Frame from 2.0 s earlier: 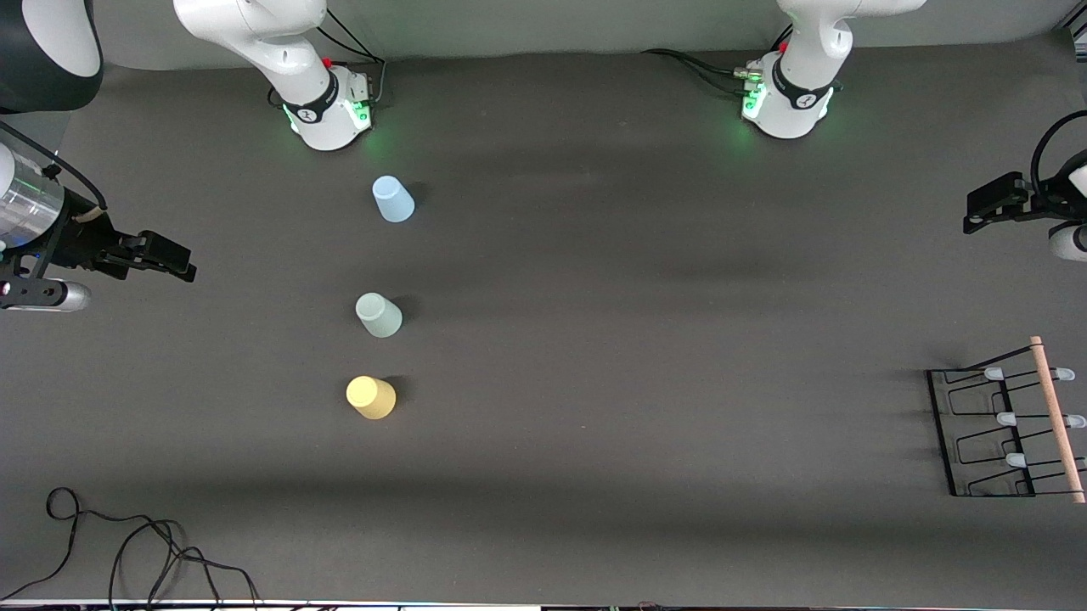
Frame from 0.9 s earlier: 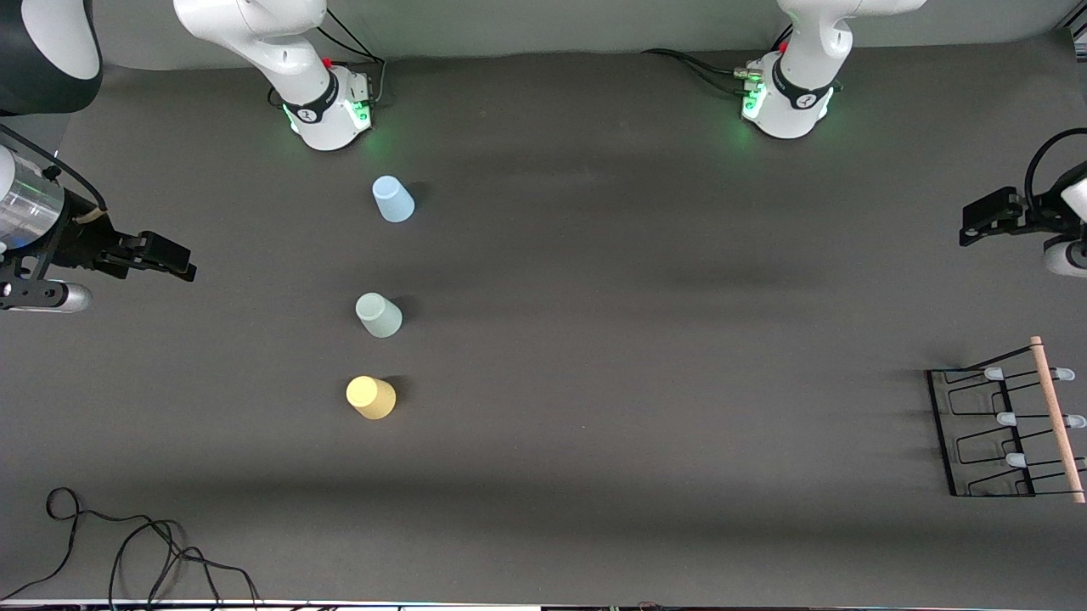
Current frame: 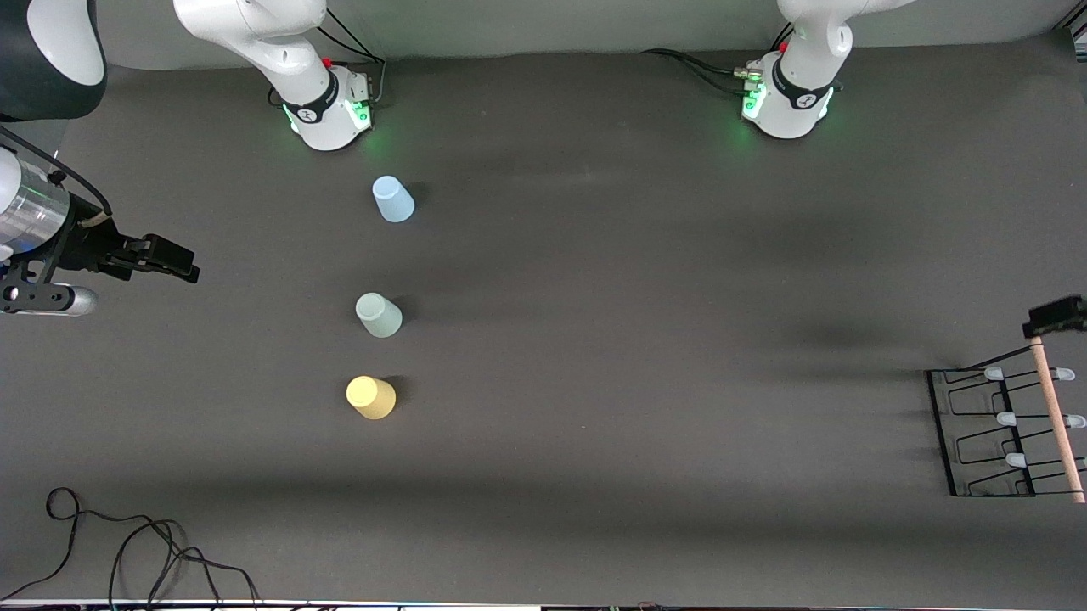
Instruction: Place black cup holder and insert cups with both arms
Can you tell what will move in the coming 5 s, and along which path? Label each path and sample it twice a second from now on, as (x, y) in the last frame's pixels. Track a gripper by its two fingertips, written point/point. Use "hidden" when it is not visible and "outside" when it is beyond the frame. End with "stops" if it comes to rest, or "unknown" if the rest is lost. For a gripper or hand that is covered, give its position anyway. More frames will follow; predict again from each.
black wire cup holder with wooden handle: (1009, 424) (1009, 424) (1009, 424) (1009, 424) (1009, 424) (997, 423) (972, 422) (947, 420) (877, 403) (755, 369) (689, 351)
robot's left gripper: (1028, 333)/outside (1013, 376)/(1078, 385) (1001, 385)/(1061, 397) (1007, 399)/(1056, 406) (1020, 400)/(1056, 407) (1035, 405)/(1063, 410) (1038, 408)/(1049, 410) (1002, 407)/(1013, 409) (911, 391)/(922, 393) (765, 354)/(775, 354) (667, 316)/(676, 315)

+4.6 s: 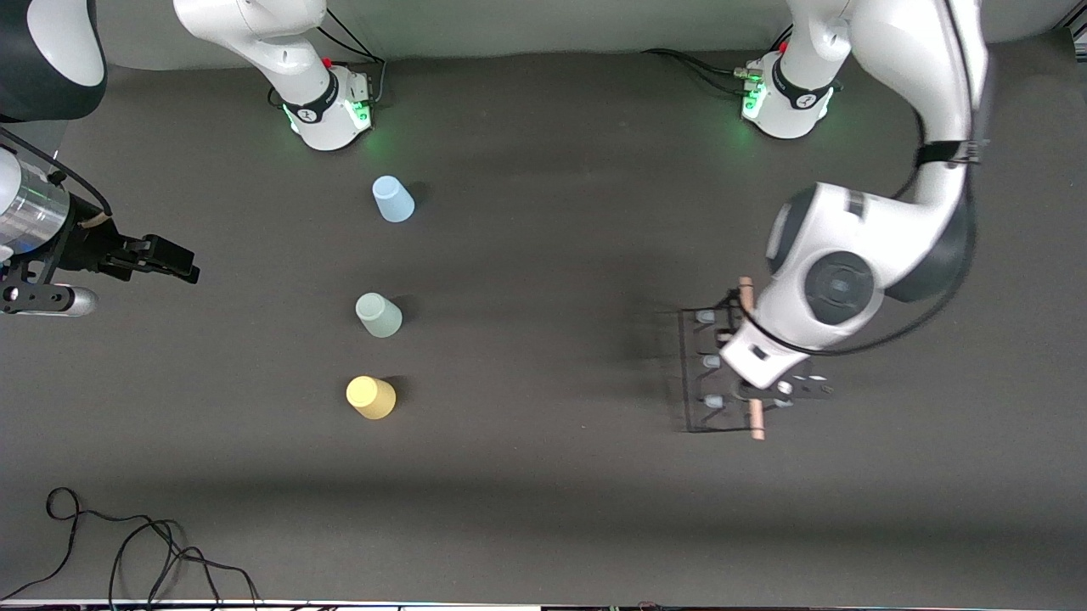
black wire cup holder with wooden handle: (734, 363) (679, 348) (625, 333) (598, 324) stops
robot's left gripper: (746, 347)/(756, 347) (651, 308)/(661, 308) (600, 303)/(609, 303) (594, 301)/(602, 301) (593, 303)/(604, 303) (575, 310)/(623, 308) (673, 326)/(732, 324) (859, 326)/(929, 329) (927, 318)/(999, 326) (925, 299)/(996, 310) (923, 298)/(995, 309)
robot's right gripper: (134, 275)/(195, 277) (134, 274)/(195, 277) (136, 270)/(196, 273) (136, 269)/(197, 272) (162, 271)/(222, 272) (260, 292)/(314, 294) (304, 304)/(351, 308) (339, 317)/(382, 322) (348, 316)/(389, 322) (359, 311)/(389, 315) (366, 302)/(397, 309)

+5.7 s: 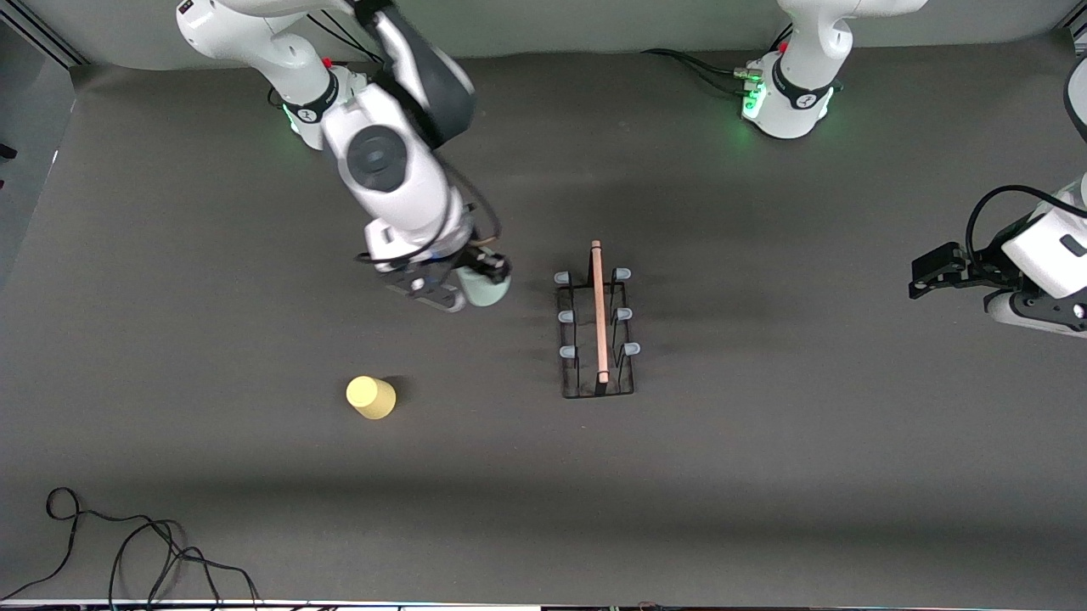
pale green cup: (484, 282) (546, 272) (559, 280) stops
robot's left gripper: (915, 292)/(984, 304) (938, 292)/(1013, 303) (941, 293)/(1016, 301) (941, 293)/(1016, 301) (939, 289)/(1013, 298) (938, 290)/(1012, 298) (937, 293)/(1009, 301) (928, 297)/(999, 305) (926, 301)/(996, 306) (925, 310)/(996, 313) (925, 310)/(997, 313)
robot's right gripper: (467, 265)/(500, 278) (528, 255)/(559, 268) (542, 264)/(572, 277) (545, 269)/(575, 282) (544, 273)/(580, 289) (535, 275)/(579, 294) (439, 304)/(488, 322) (329, 366)/(378, 378) (345, 386)/(389, 395) stops

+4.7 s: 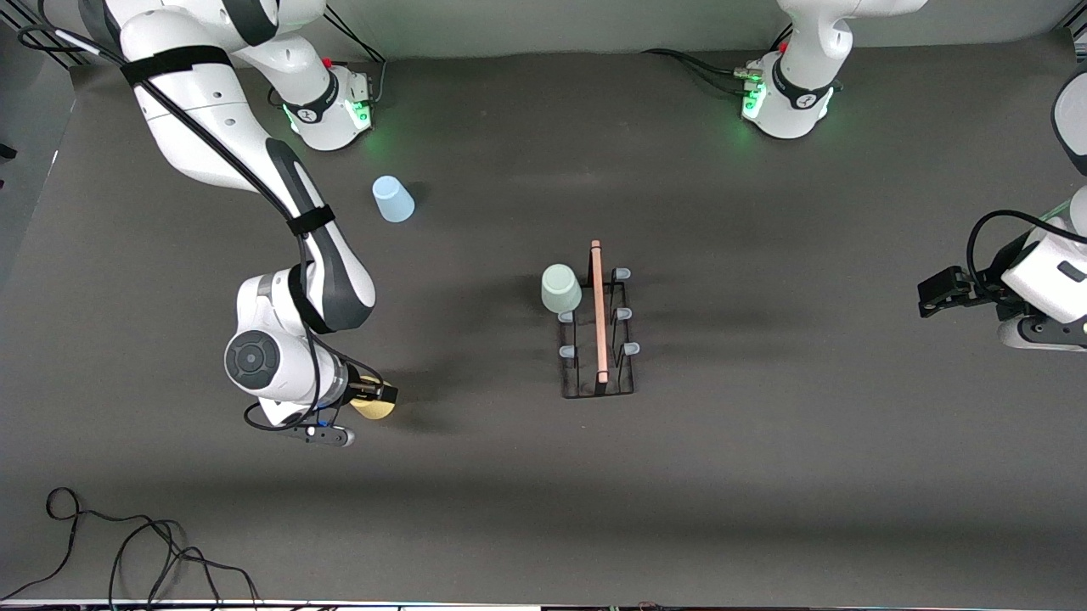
yellow cup: (370, 397) (376, 399) (387, 400) (476, 377) (535, 346) (558, 346) stops
robot's left gripper: (925, 310)/(997, 313) (924, 310)/(996, 313) (922, 310)/(994, 313) (926, 306)/(999, 310) (927, 306)/(1000, 309) (927, 305)/(1001, 309) (916, 305)/(989, 309) (916, 305)/(990, 309) (904, 305)/(977, 310) (874, 303)/(946, 309) (909, 306)/(981, 311)
robot's right gripper: (344, 388)/(388, 396) (353, 392)/(383, 397) (366, 389)/(397, 397) (460, 360)/(492, 373) (520, 325)/(552, 338) (544, 328)/(575, 342) (542, 337)/(572, 351) (542, 342)/(572, 357) (534, 334)/(578, 354) (463, 312)/(516, 334) (273, 291)/(335, 303)

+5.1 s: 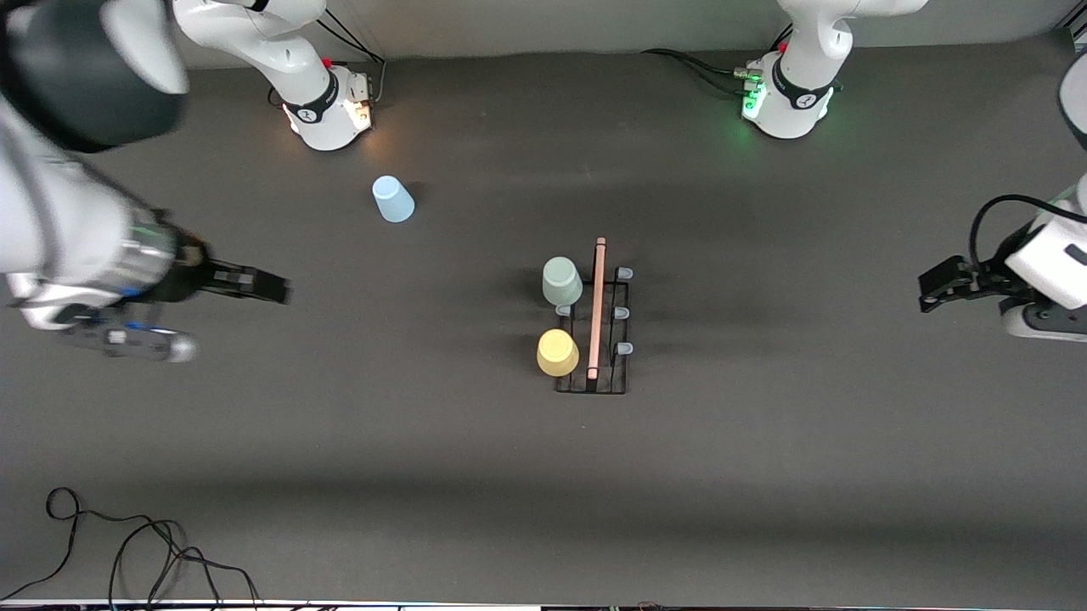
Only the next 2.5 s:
robot's right gripper: (225, 286)/(287, 296) (129, 277)/(196, 283) (113, 285)/(179, 288) (114, 265)/(176, 265) (110, 261)/(172, 262) (104, 257)/(167, 257)

